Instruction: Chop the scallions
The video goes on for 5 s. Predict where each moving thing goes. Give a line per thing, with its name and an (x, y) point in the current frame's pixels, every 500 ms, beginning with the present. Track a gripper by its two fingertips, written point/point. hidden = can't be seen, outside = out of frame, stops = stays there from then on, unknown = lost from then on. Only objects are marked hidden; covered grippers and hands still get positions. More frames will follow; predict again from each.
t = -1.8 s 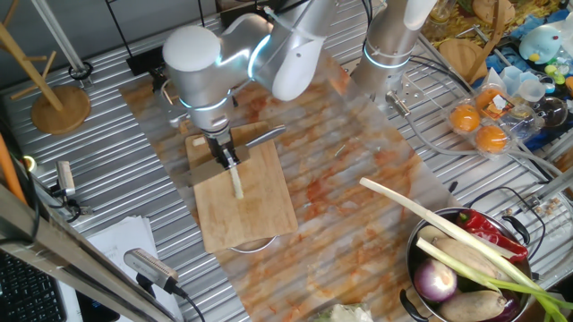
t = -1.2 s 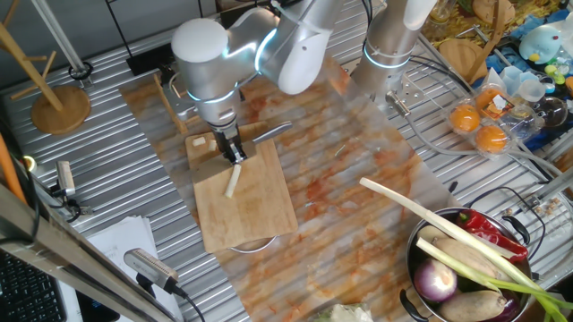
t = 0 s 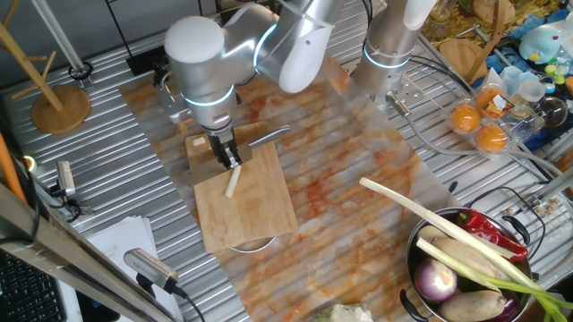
steel kitchen knife: (231, 158) (236, 157) (235, 163) (234, 171) (231, 176) (237, 168) (237, 167) (238, 170) (238, 172) stops
gripper: (230, 166)/(230, 166) (234, 164)/(234, 163) (235, 167)/(235, 166) (234, 175)/(234, 175) (231, 180)/(230, 180) (231, 181)/(231, 181) (238, 173)/(238, 173) (240, 172)/(239, 173) (241, 177)/(241, 177) (241, 178)/(240, 178) (238, 180)/(238, 180)

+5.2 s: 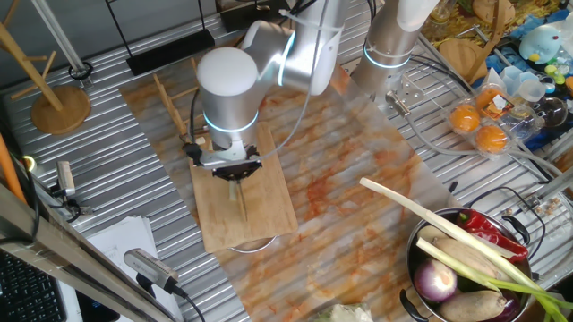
steel kitchen knife: (239, 176) (237, 178) (236, 180) (235, 181) (234, 182) (231, 181) (228, 177) (226, 170) (224, 163) (221, 159) (219, 158)
gripper: (238, 181)/(238, 181) (236, 182)/(236, 182) (235, 185)/(235, 185) (234, 186)/(234, 186) (233, 186)/(232, 186) (229, 187)/(229, 187) (230, 181)/(229, 181) (229, 173)/(229, 173) (226, 169)/(226, 169) (218, 166)/(218, 166) (217, 165)/(216, 165)

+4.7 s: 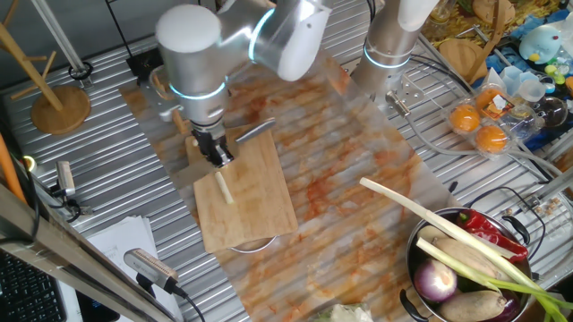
steel kitchen knife: (219, 157) (219, 158) (221, 154) (224, 161) (223, 166) stops
gripper: (218, 165)/(217, 165) (217, 164)/(217, 164) (222, 161)/(222, 161) (223, 170)/(223, 169) (220, 173)/(220, 173) stops

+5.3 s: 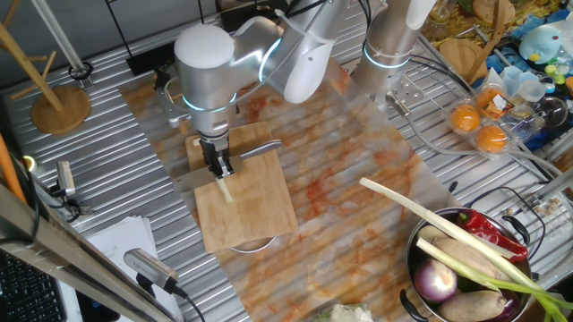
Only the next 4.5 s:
steel kitchen knife: (224, 168) (221, 167) (223, 168) (227, 166) (228, 162) (219, 165) (212, 168) (212, 170) (216, 168) (220, 164)
gripper: (219, 176)/(218, 175) (217, 176)/(217, 176) (219, 177)/(219, 176) (224, 173)/(224, 173) (226, 170)/(226, 169) (221, 172)/(221, 172) (208, 178)/(208, 178) (208, 180)/(208, 180) (214, 176)/(214, 175) (219, 171)/(219, 171)

